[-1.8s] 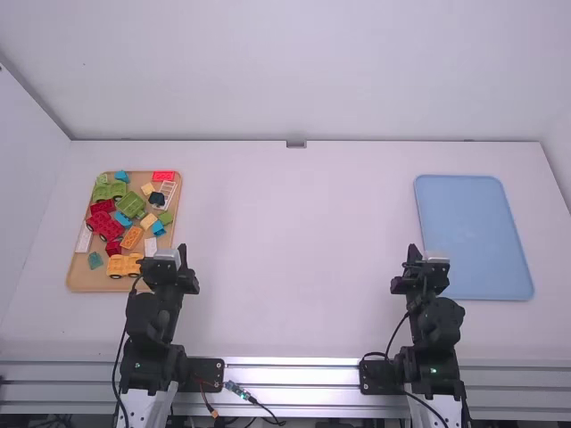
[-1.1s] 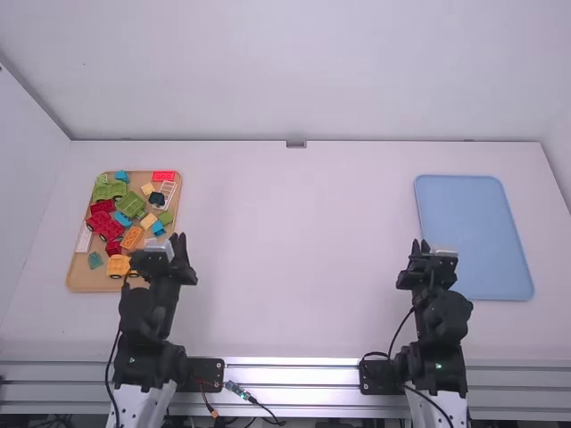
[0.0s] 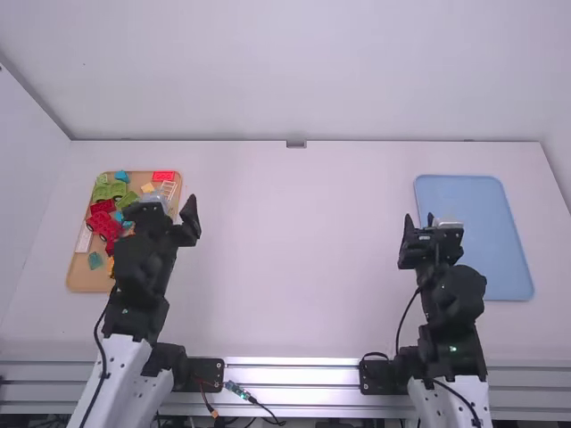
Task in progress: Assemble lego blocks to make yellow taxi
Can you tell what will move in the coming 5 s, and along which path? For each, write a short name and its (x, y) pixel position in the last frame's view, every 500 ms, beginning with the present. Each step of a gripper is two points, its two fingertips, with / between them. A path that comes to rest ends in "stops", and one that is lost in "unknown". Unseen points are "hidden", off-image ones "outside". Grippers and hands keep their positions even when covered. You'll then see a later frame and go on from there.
robot's left gripper: (165, 198)/(192, 196) (173, 203)/(206, 199) (170, 217)/(204, 204) (168, 204)/(200, 184) (144, 228)/(169, 197) (143, 251)/(159, 214) (135, 267)/(144, 229) (123, 271)/(134, 237) (129, 274)/(140, 246) (135, 279)/(144, 250) (131, 270)/(137, 253)
robot's right gripper: (407, 215)/(426, 214) (400, 202)/(431, 200) (391, 176)/(436, 172) (379, 184)/(420, 180) (374, 192)/(413, 189) stops

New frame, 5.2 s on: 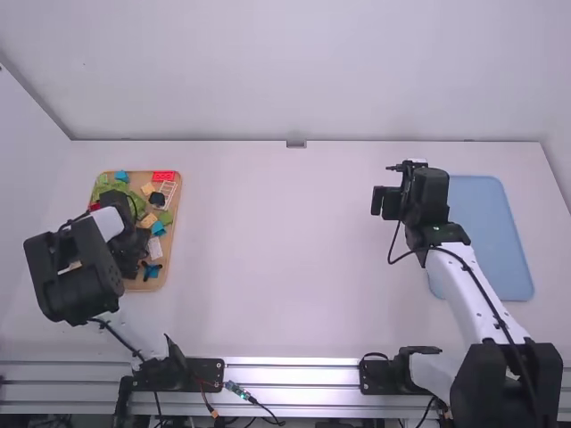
yellow wheeled car base: (126, 266) hidden hidden (119, 262) (136, 237) (154, 212) (180, 198) (237, 225) (294, 252) (293, 275) (291, 278)
robot's left gripper: (129, 279)/(140, 249) (132, 285)/(136, 253) (127, 285)/(127, 253) (127, 279)/(127, 256) (127, 276)/(127, 257) (114, 249)/(120, 229) (194, 212)/(214, 207) (250, 237)/(264, 251) (285, 246)/(289, 265) (286, 266)/(286, 286) (281, 271)/(282, 291)

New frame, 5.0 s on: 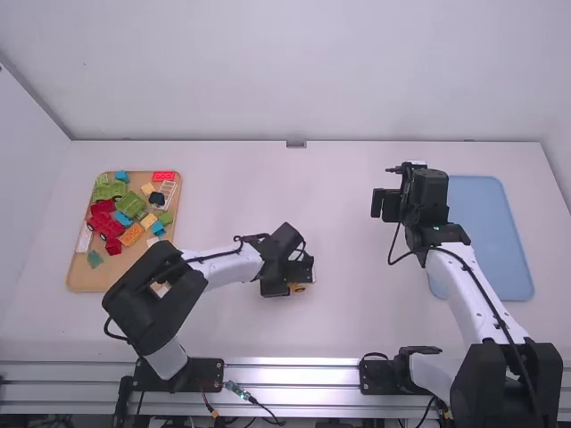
robot's left gripper: (281, 271)/(282, 291) (278, 262)/(279, 297) (241, 203)/(254, 238) (158, 173)/(193, 190) (129, 188)/(161, 199) (136, 197)/(155, 207) (138, 212)/(150, 218) (132, 206)/(148, 213) (143, 208)/(155, 215) (143, 213)/(153, 219) (145, 217)/(155, 223)

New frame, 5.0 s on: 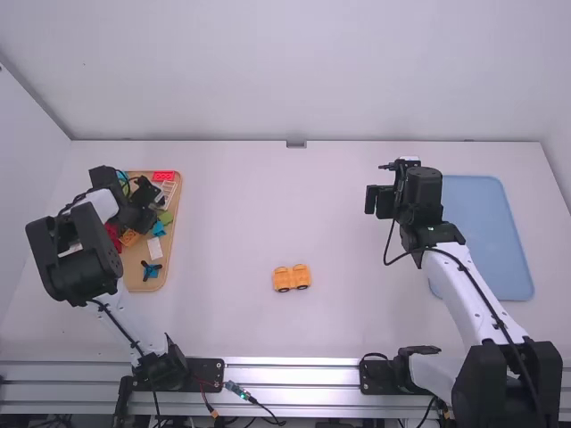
pale yellow brick: hidden hidden hidden hidden (231, 235) (255, 272) stops
robot's left gripper: (145, 217)/(155, 223) (145, 218)/(156, 224) (146, 218)/(153, 222) (141, 195)/(150, 198) (238, 240)/(242, 248) (250, 268)/(252, 277) (253, 270)/(254, 279) (255, 256)/(256, 290) (263, 254)/(262, 290) (251, 255)/(253, 292) (252, 251)/(257, 286)
robot's right gripper: (367, 188)/(406, 185) (367, 188)/(406, 185) (367, 188)/(406, 185) (371, 188)/(410, 186) (371, 187)/(410, 185) (369, 188)/(408, 186) (373, 191)/(411, 190) (352, 212)/(384, 195) (325, 262)/(339, 229) (321, 290)/(324, 255) (304, 291)/(304, 256)

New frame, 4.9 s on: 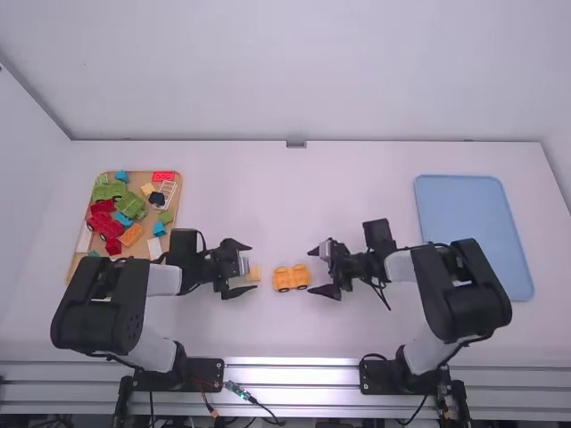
pale yellow brick: (252, 274) (252, 274) (252, 274) (252, 274) (252, 272) (252, 271) (255, 264) (278, 265) stops
robot's left gripper: (252, 250)/(257, 285) (252, 255)/(257, 288) (254, 256)/(258, 287) (254, 256)/(258, 286) (254, 258)/(257, 280) (256, 269)/(257, 278) (258, 262)/(259, 272) (286, 262)/(285, 271) stops
robot's right gripper: (308, 290)/(307, 255) (298, 292)/(298, 256) (297, 295)/(298, 260) (292, 288)/(292, 264) (292, 284)/(292, 264) (292, 283)/(293, 263) (292, 280)/(294, 260) stops

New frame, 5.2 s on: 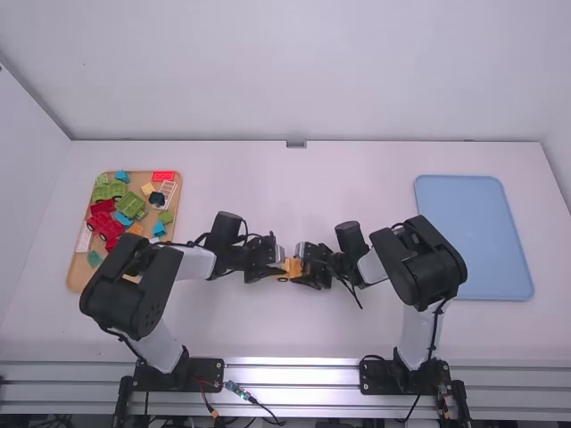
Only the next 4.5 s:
robot's left gripper: (285, 260)/(286, 270) (285, 264)/(285, 273) (286, 264)/(286, 273) (287, 262)/(287, 277) (286, 256)/(287, 268) (288, 266)/(288, 266) (287, 270)/(287, 270) (288, 266)/(288, 266) (268, 213)/(281, 249) (221, 215)/(248, 235)
robot's right gripper: (293, 278)/(294, 258) (292, 279)/(294, 259) (293, 281)/(294, 261) (292, 282)/(293, 262) (292, 282)/(293, 262) (292, 282)/(293, 262) (292, 282)/(293, 262) (293, 281)/(294, 261) (292, 288)/(295, 255) (306, 285)/(315, 254)

